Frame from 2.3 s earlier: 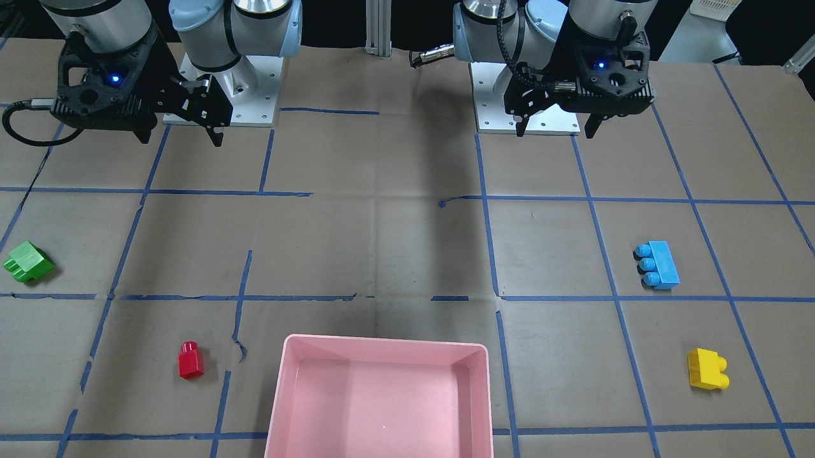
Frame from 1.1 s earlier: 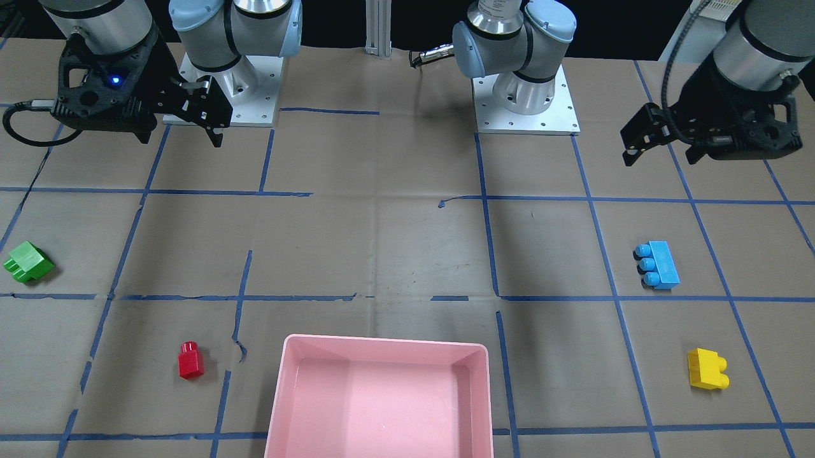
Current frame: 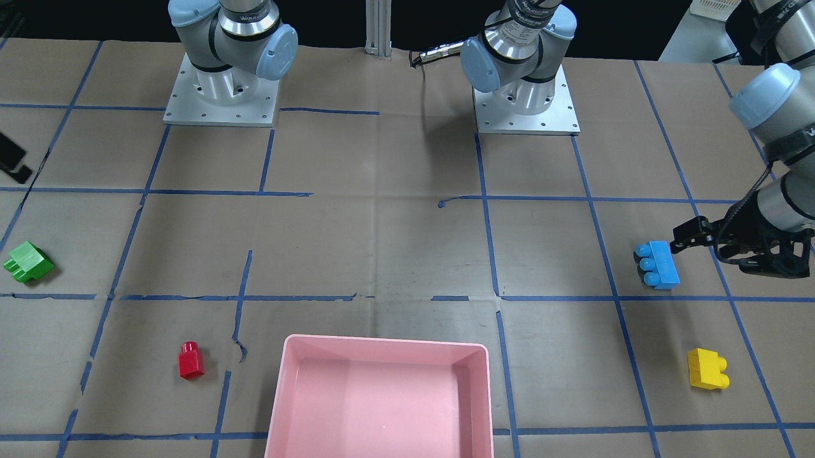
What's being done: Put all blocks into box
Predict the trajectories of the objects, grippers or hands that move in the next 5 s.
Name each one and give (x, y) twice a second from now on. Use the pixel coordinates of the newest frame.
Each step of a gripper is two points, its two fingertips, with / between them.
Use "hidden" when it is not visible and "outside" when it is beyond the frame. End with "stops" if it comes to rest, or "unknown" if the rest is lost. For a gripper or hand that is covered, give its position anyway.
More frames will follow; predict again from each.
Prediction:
blue block: (657, 265) (657, 265) (657, 265) (635, 288) (611, 315) (587, 342) (508, 379) (432, 407) (400, 409) (387, 410) (387, 410)
green block: (28, 263) (28, 263) (28, 263) (28, 263) (28, 263) (28, 263) (29, 263) (24, 264) (7, 270) (9, 285) (24, 308)
robot's left gripper: (718, 254)/(672, 249) (687, 266)/(647, 262) (675, 273)/(639, 270) (673, 273)/(646, 270) (671, 289)/(640, 281) (618, 338)/(581, 321) (522, 382)/(483, 363) (446, 413)/(409, 393) (440, 415)/(391, 389) (549, 405)/(489, 384) (663, 388)/(604, 369)
robot's right gripper: (30, 180)/outside outside outside (0, 267)/outside (26, 272)/(3, 243) (35, 277)/(11, 249) (42, 278)/(18, 251) (40, 277)/(20, 254) (26, 279)/(9, 259) outside (25, 316)/outside

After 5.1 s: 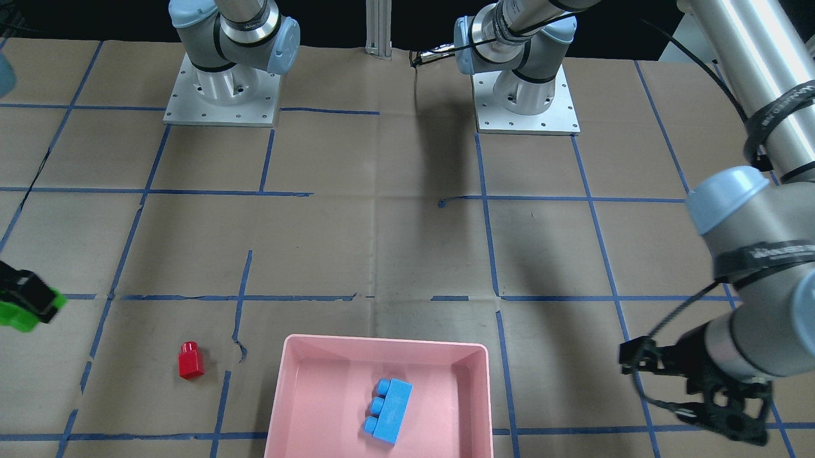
green block: (27, 312) (208, 336) (276, 374) (325, 408) (320, 420) (316, 432) stops
yellow block: hidden (707, 369) (705, 368) (695, 367) (645, 368) (596, 369) (553, 376) (512, 384) (470, 393) (453, 397) (453, 397)
robot's left gripper: (680, 386)/(621, 368) (741, 389)/(689, 376) (735, 383)/(688, 372) (716, 377)/(687, 369) (722, 378)/(690, 368) (635, 382)/(596, 369) (512, 389)/(474, 379) (450, 400)/(412, 388) (468, 378)/(413, 360) (523, 304)/(463, 290) (563, 236)/(499, 225)
robot's right gripper: (53, 318)/(14, 305) (237, 333)/(194, 332) (340, 371)/(298, 375) (351, 403)/(310, 407) (360, 413)/(303, 420) (335, 390)/(274, 394) (191, 364)/(125, 361) (156, 343)/(96, 342) (201, 327)/(149, 331) (206, 341)/(155, 354) (221, 347)/(171, 364)

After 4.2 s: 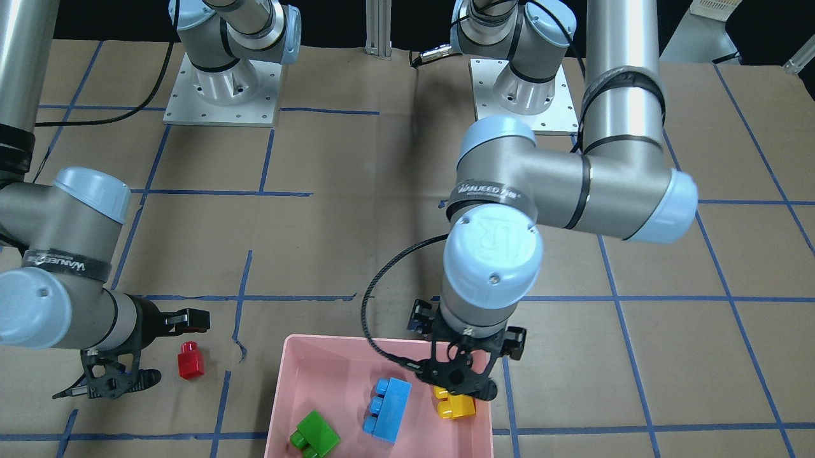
red block: (191, 361) (191, 361) (191, 361) (192, 360) (173, 370) (151, 381) (206, 383) (288, 380) hidden hidden (318, 380)
robot's left gripper: (490, 351)/(432, 335) (539, 273)/(477, 261) (578, 217)/(512, 208) (588, 190)/(522, 181) (584, 184)/(518, 175) stops
robot's right gripper: (205, 328)/(153, 336) (214, 346)/(163, 362) (219, 345)/(169, 362) (210, 345)/(177, 356) (202, 350)/(183, 355) (174, 367)/(152, 371) (192, 369)/(167, 369) (303, 366)/(280, 363) (342, 375)/(317, 372) (356, 374)/(302, 366) (317, 344)/(257, 336)

